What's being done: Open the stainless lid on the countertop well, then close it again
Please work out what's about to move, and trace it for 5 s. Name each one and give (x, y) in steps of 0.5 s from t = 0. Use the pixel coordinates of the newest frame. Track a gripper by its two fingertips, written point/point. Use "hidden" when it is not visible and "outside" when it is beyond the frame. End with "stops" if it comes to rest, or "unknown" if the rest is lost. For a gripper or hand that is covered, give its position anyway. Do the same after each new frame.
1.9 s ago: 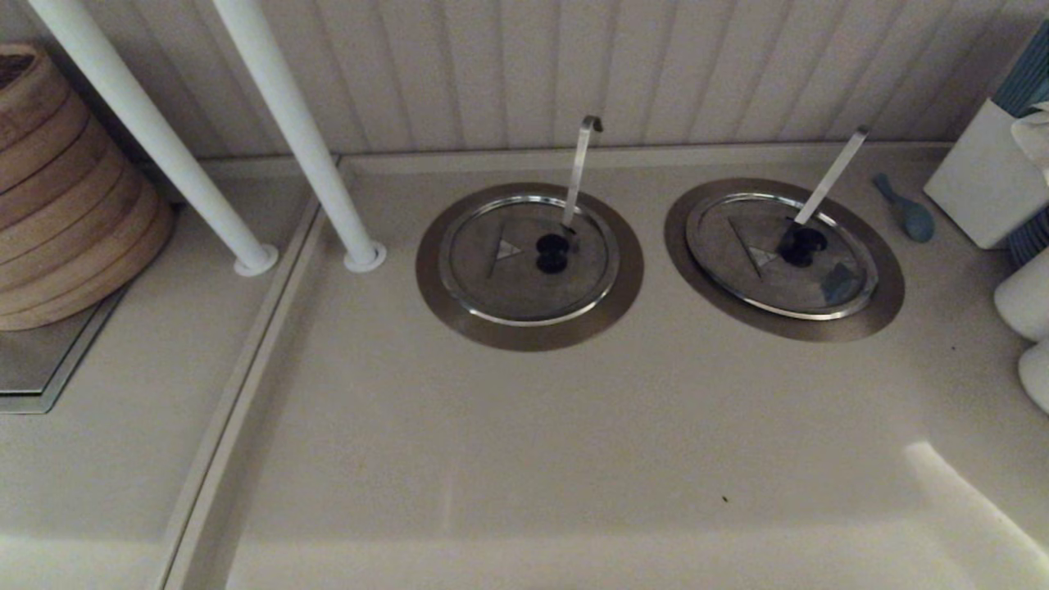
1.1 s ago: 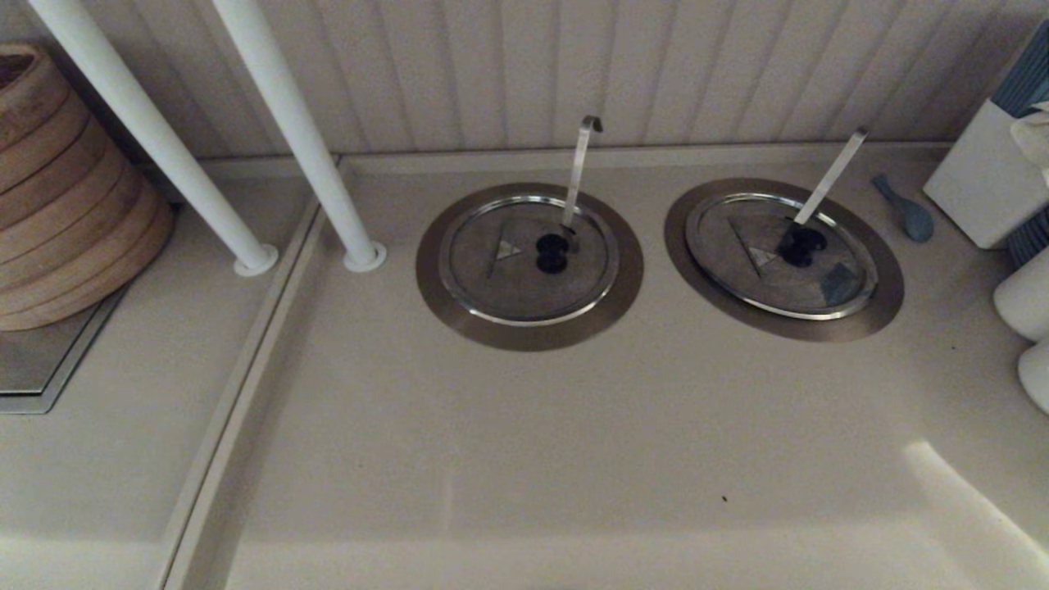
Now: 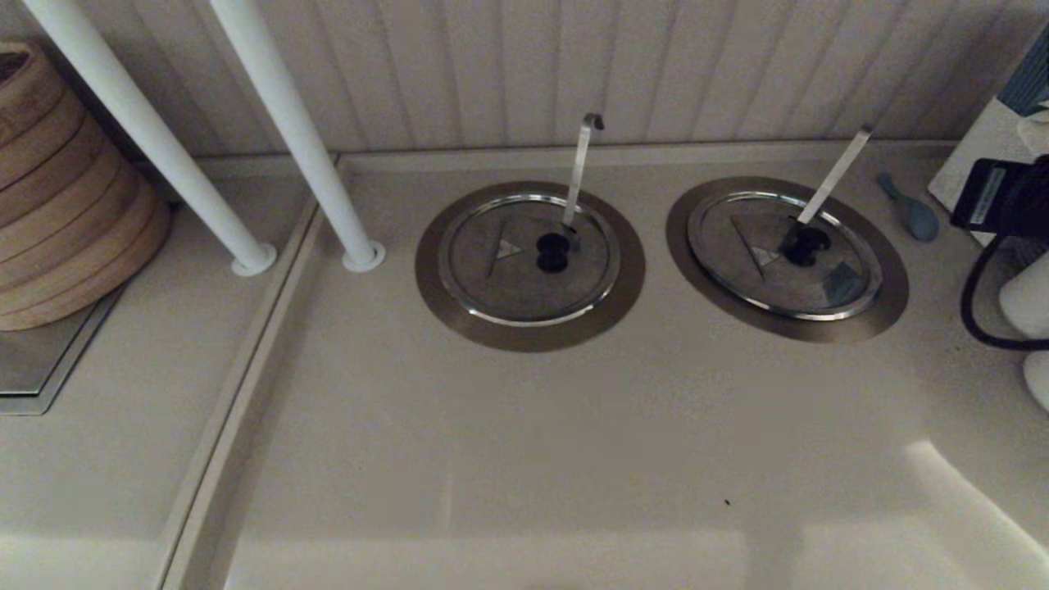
robot's right gripper: (948, 183)/(950, 183) (908, 177)/(910, 177) (887, 207)/(889, 207) (866, 212)/(894, 214) (842, 203)/(902, 206) (815, 219)/(872, 225) (809, 212)/(866, 220) (799, 224)/(854, 232) (795, 231)/(849, 239) (791, 240)/(844, 249) (790, 233)/(841, 244)

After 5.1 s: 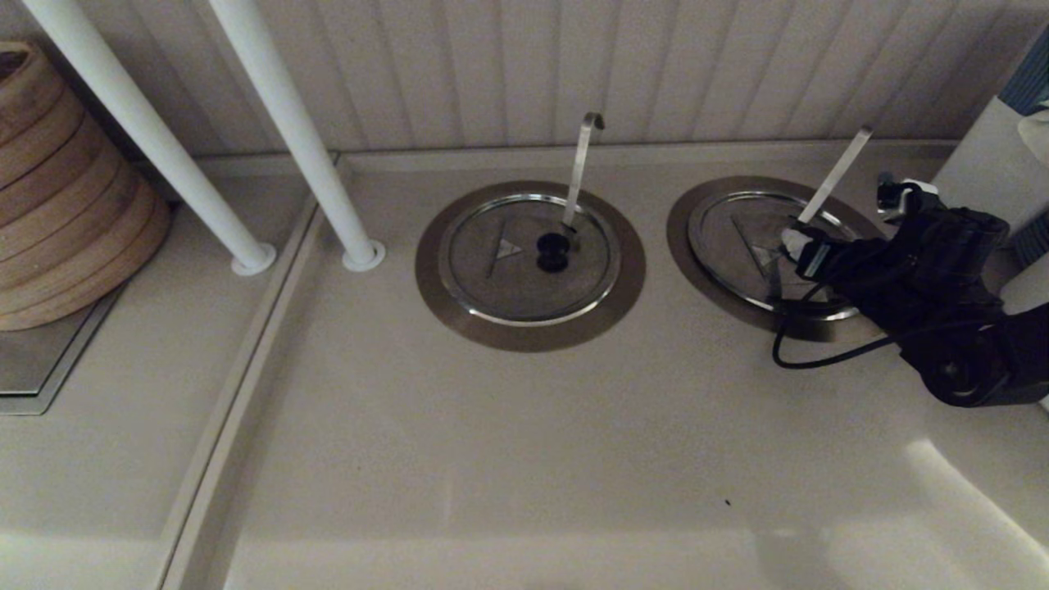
robot's right gripper: (790, 232)/(841, 243) (790, 232)/(841, 242) (792, 227)/(844, 238) (799, 221)/(851, 233) (792, 230)/(843, 242) (778, 228)/(828, 240) (779, 222)/(829, 234) (777, 221)/(826, 233) (773, 221)/(821, 234) stops

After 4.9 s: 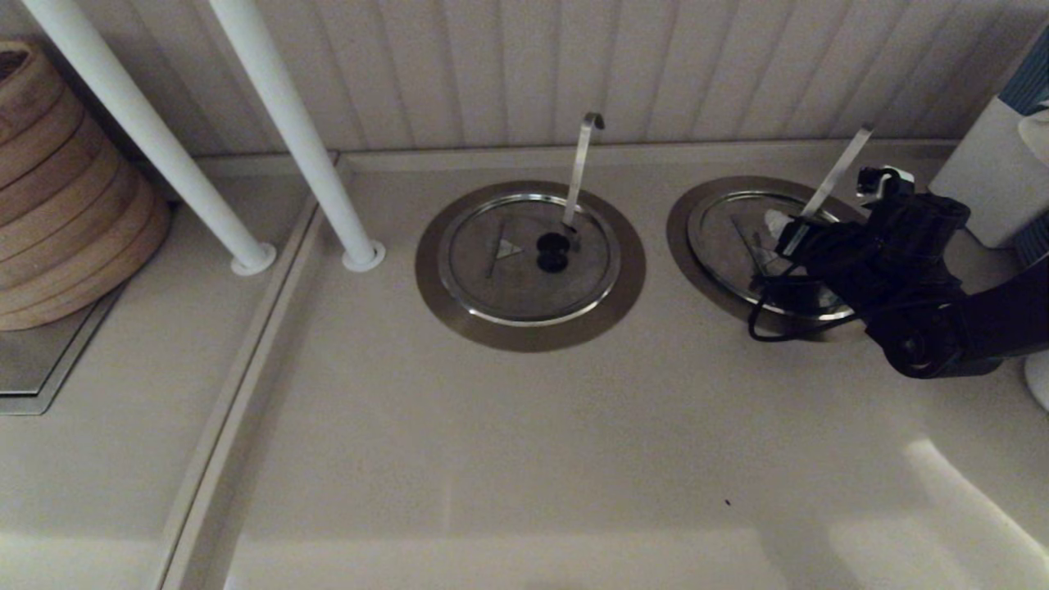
robot's right gripper: (773, 213)/(820, 227) (770, 208)/(816, 224) (769, 205)/(815, 221) (773, 197)/(819, 214) (780, 184)/(827, 201) (781, 180)/(829, 198) (791, 189)/(841, 206) (777, 204)/(826, 220) (768, 213)/(816, 228) (766, 205)/(815, 221) (766, 197)/(815, 213)

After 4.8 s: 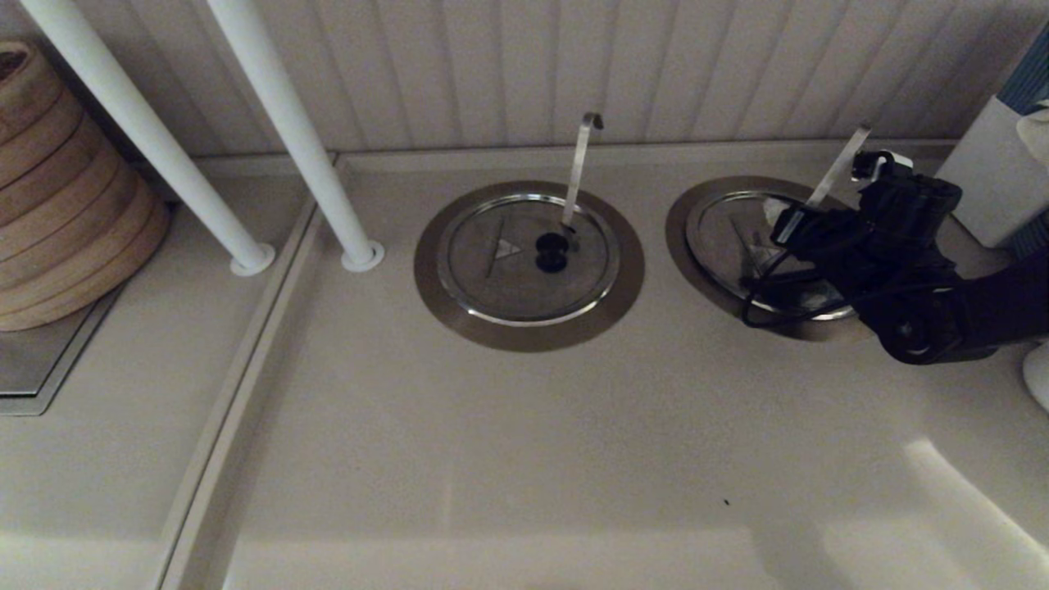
steel ladle with hooked handle: (829, 180) (829, 180) (829, 180) (829, 180) (827, 181) (824, 182) (814, 187) stops
robot's right gripper: (765, 202)/(813, 218) (769, 190)/(818, 206) (763, 180)/(813, 196) (752, 172)/(802, 189) (736, 170)/(786, 187) (709, 183)/(760, 198) (674, 207)/(725, 221) (657, 209)/(710, 222) (666, 194)/(719, 210) (693, 182)/(747, 200) (769, 172)/(824, 190)

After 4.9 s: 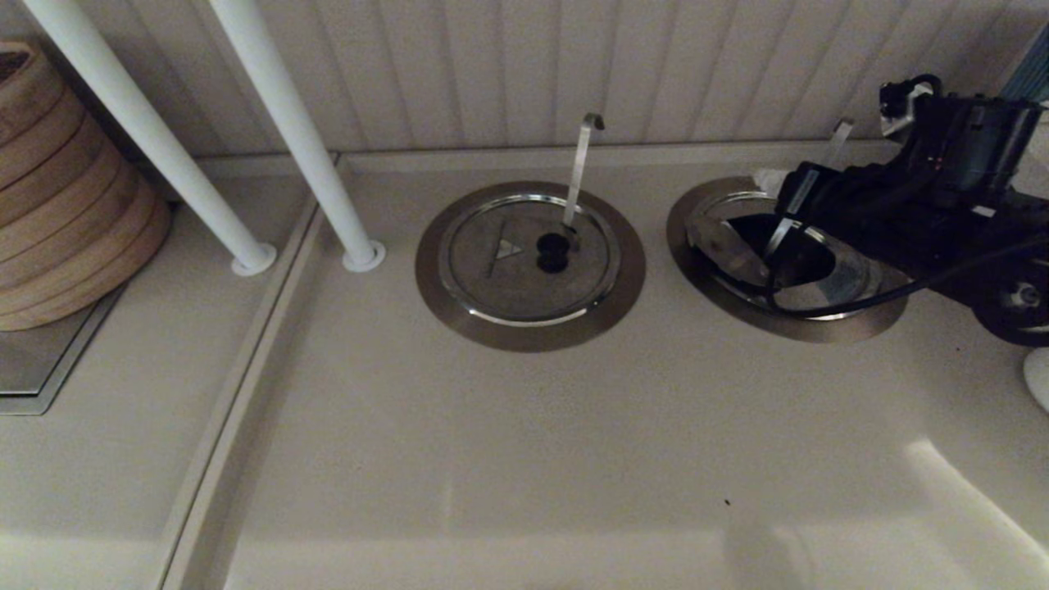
robot's right gripper: (760, 173)/(815, 191) (785, 142)/(838, 158) (773, 181)/(823, 189) (769, 185)/(818, 194) (776, 164)/(824, 174) (773, 167)/(819, 179) (772, 165)/(809, 175) (789, 167)/(796, 168) (793, 165)/(800, 167) (801, 162)/(802, 163) (810, 142)/(812, 143)

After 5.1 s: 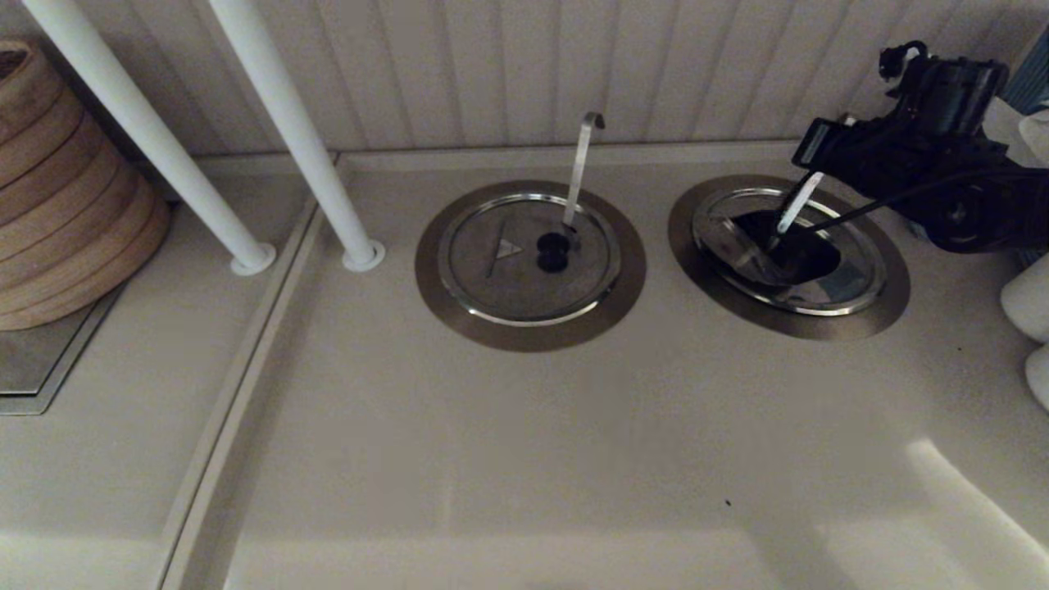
steel ladle with hooked handle: (810, 185) (810, 185) (806, 184) (806, 184) (806, 184) (807, 184) (809, 184) (812, 184) (810, 182) (818, 175) (838, 172)
robot's right gripper: (812, 136)/(813, 137) (814, 136)/(815, 136) (801, 155)/(819, 158) (791, 159)/(843, 166) (790, 173)/(845, 179) (783, 166)/(832, 177) (777, 175)/(824, 186) (789, 176)/(809, 181) (795, 174)/(796, 174) (812, 153)/(814, 153) (840, 134)/(841, 134)

